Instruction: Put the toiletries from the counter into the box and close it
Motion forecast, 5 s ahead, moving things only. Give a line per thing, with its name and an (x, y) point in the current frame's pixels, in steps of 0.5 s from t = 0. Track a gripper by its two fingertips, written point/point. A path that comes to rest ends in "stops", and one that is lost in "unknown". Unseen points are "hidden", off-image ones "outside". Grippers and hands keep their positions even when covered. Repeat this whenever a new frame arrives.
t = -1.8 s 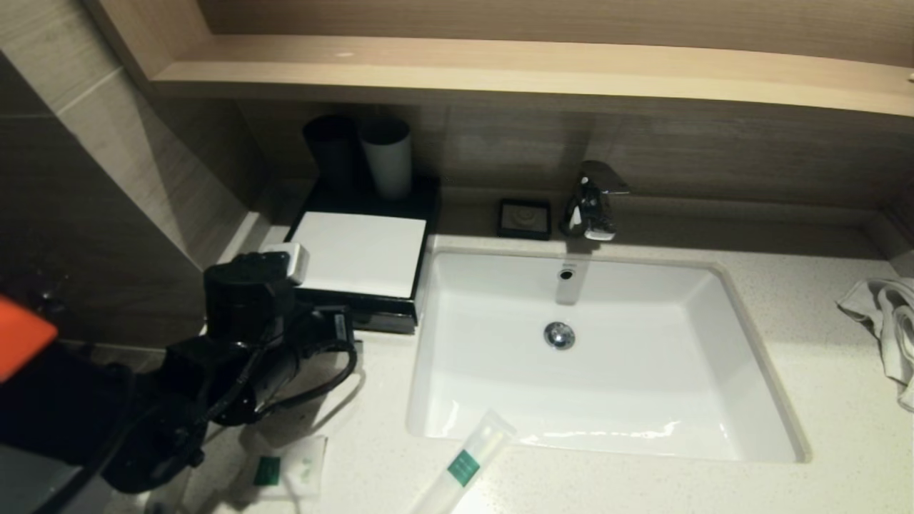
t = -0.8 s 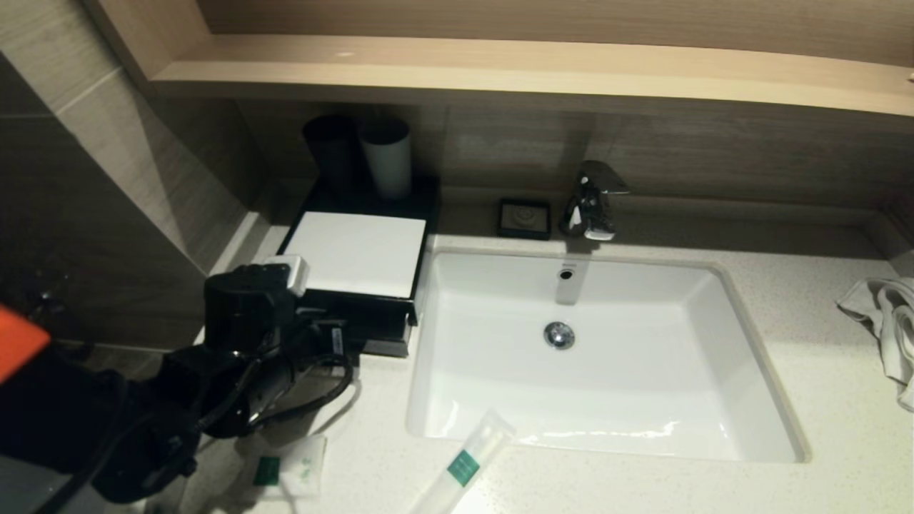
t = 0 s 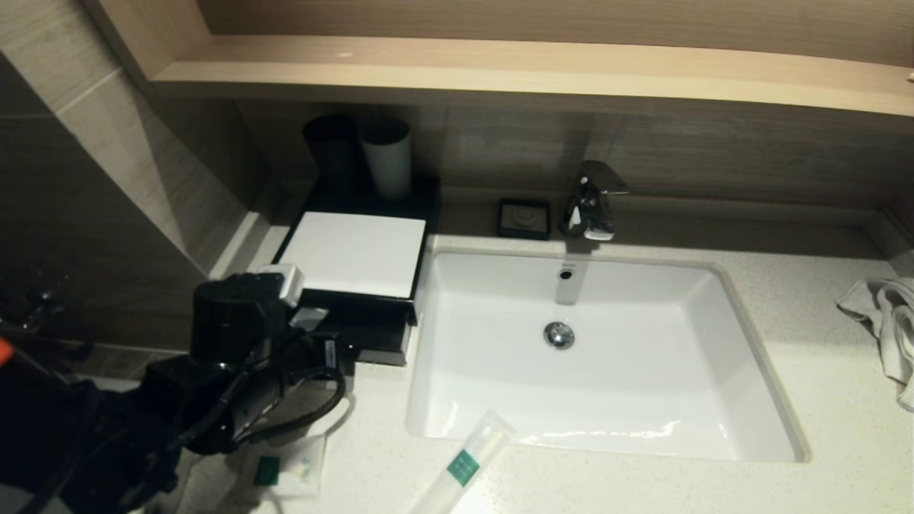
black box drawer: (338, 307) (336, 312) (334, 317) (332, 323) (331, 330) (329, 334) (327, 340) (326, 344) (324, 347) stops
long toiletry packet with green label: (321, 304) (319, 309) (317, 314) (315, 320) (314, 325) (312, 328) (311, 332) (310, 337) (308, 342) stops
robot's left gripper: (320, 334)/(322, 334) (317, 343)/(319, 343) (315, 348)/(317, 349) (311, 356)/(313, 356) (310, 363)/(312, 363) (307, 368)/(309, 368) (304, 374)/(306, 374) (304, 381)/(306, 381) (301, 384)/(303, 385) stops

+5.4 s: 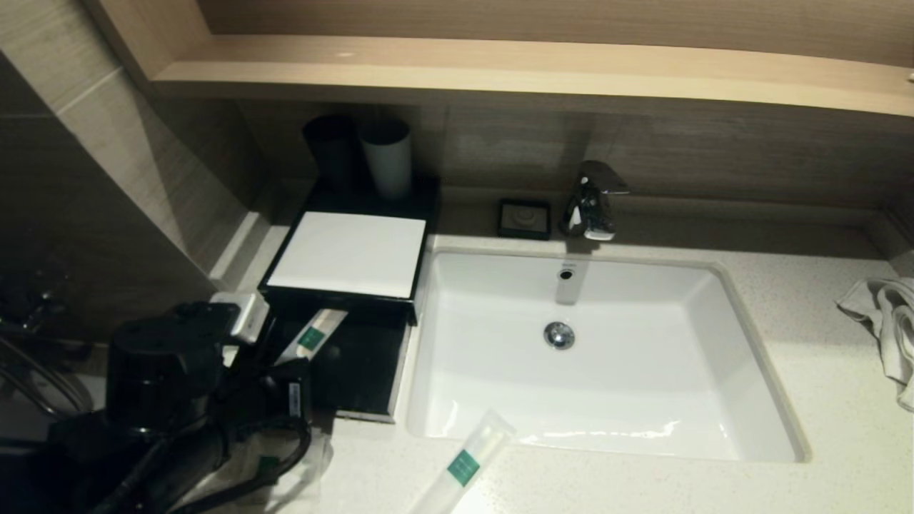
robot's left gripper: (298, 363)/(300, 363) (277, 341)/(279, 341) (268, 389)/(270, 390) (297, 432)/(299, 433) (337, 490)/(339, 492) (362, 499)/(364, 501) (395, 487)/(397, 489) (406, 487)/(407, 489) (409, 492)/(410, 494) (415, 490)/(416, 492) (419, 476)/outside

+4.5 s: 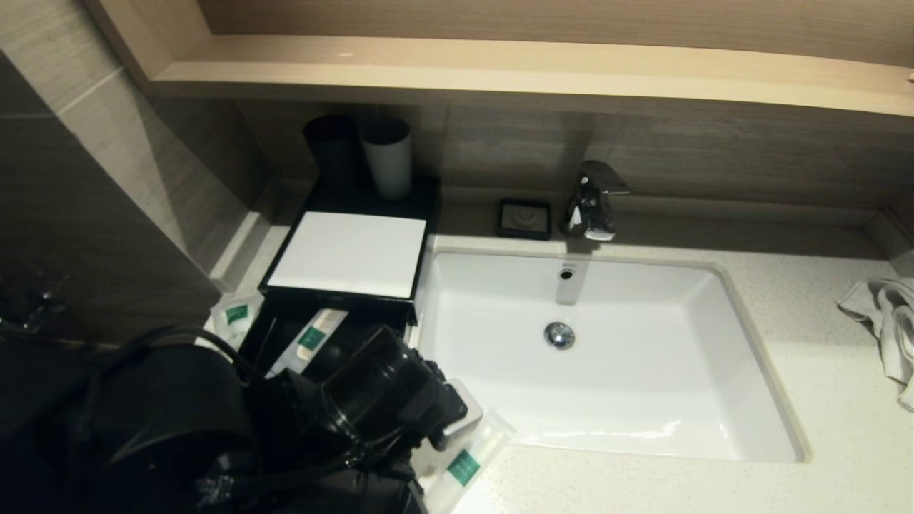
long toiletry packet with green label: (457, 474) (457, 474) (457, 474) (457, 474) (457, 474) (457, 474) (457, 474) (459, 476) (460, 477) (460, 471) (456, 451)
robot's left gripper: (416, 489)/(417, 491) (418, 475)/outside (409, 458)/outside (403, 451)/outside (402, 450)/outside (402, 451)/outside (402, 453)/outside (405, 462)/outside (419, 501)/(420, 503) (422, 497)/(423, 499) (438, 471)/(439, 474)

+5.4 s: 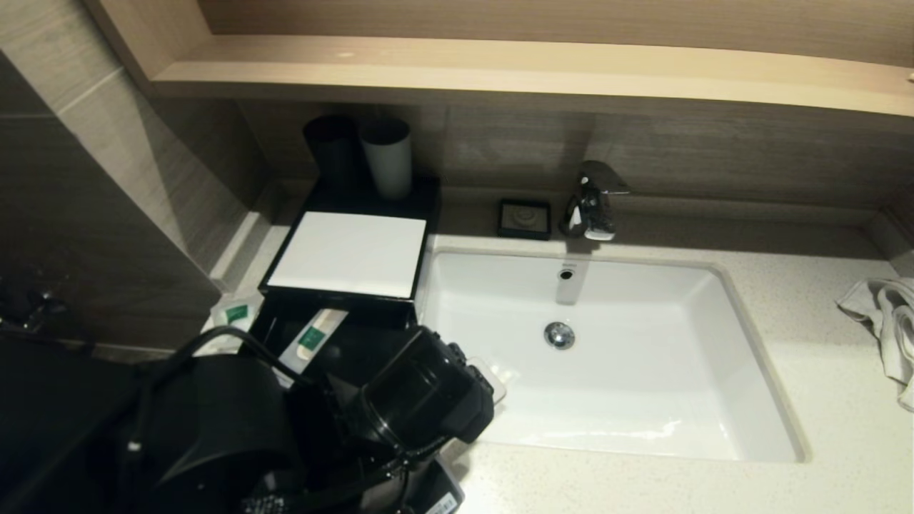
long toiletry packet with green label: (453, 434) (425, 391) (378, 344) (321, 319) (279, 322) (265, 344) (274, 366) (285, 365) (295, 347) stops
robot's left gripper: (431, 448)/(432, 450) (411, 419)/(412, 421) (358, 373)/(359, 374) (299, 349)/(301, 350) (248, 345)/(250, 346) (235, 381)/(236, 382) (262, 381)/(264, 382) (286, 368)/(288, 369) (298, 344)/(299, 344) (308, 323)/(310, 323) (303, 316)/(305, 316)

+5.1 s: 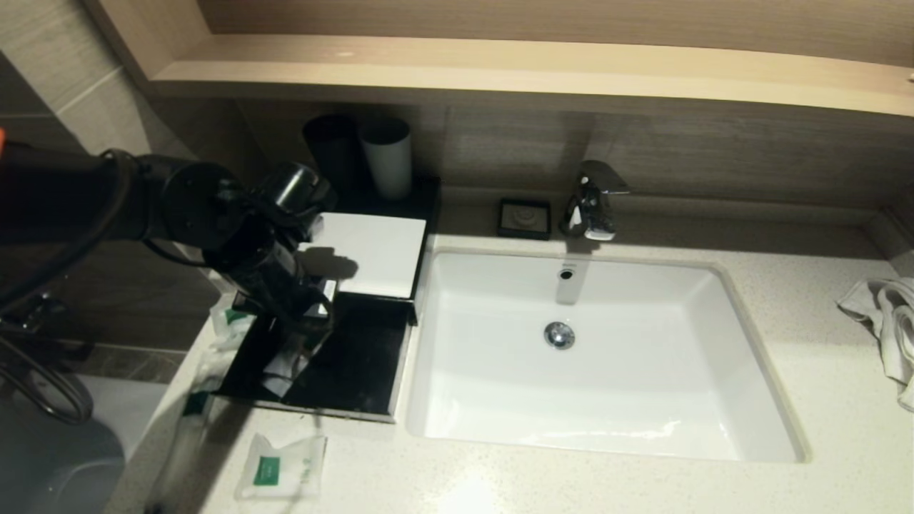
robot's left gripper: (304, 314)/(305, 315) (306, 312)/(308, 312) (295, 312)/(317, 314) (274, 304)/(331, 308) (244, 306)/(309, 311) (228, 314)/(230, 315) (195, 347)/(197, 347) (195, 310)/(198, 309) (222, 285)/(224, 284) (206, 291)/(207, 290) (213, 306)/(214, 305)

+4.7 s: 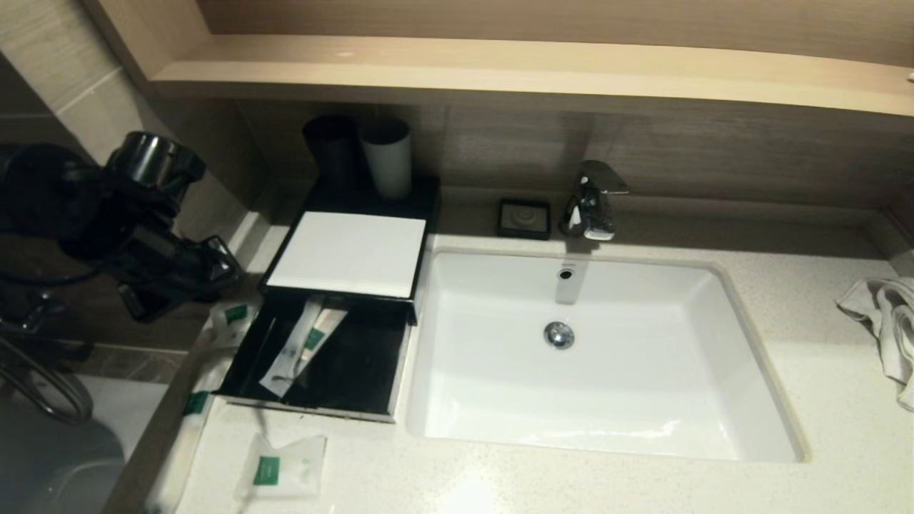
robot's left gripper: (206, 297)/(208, 296) (216, 309)/(218, 307) (209, 313)/(213, 310) (185, 332)/(227, 301) (181, 338)/(238, 294) (173, 324)/(234, 271) (172, 315)/(227, 250) (179, 325)/(229, 258) (189, 336)/(237, 270) (195, 344)/(242, 280) (203, 349)/(249, 286)

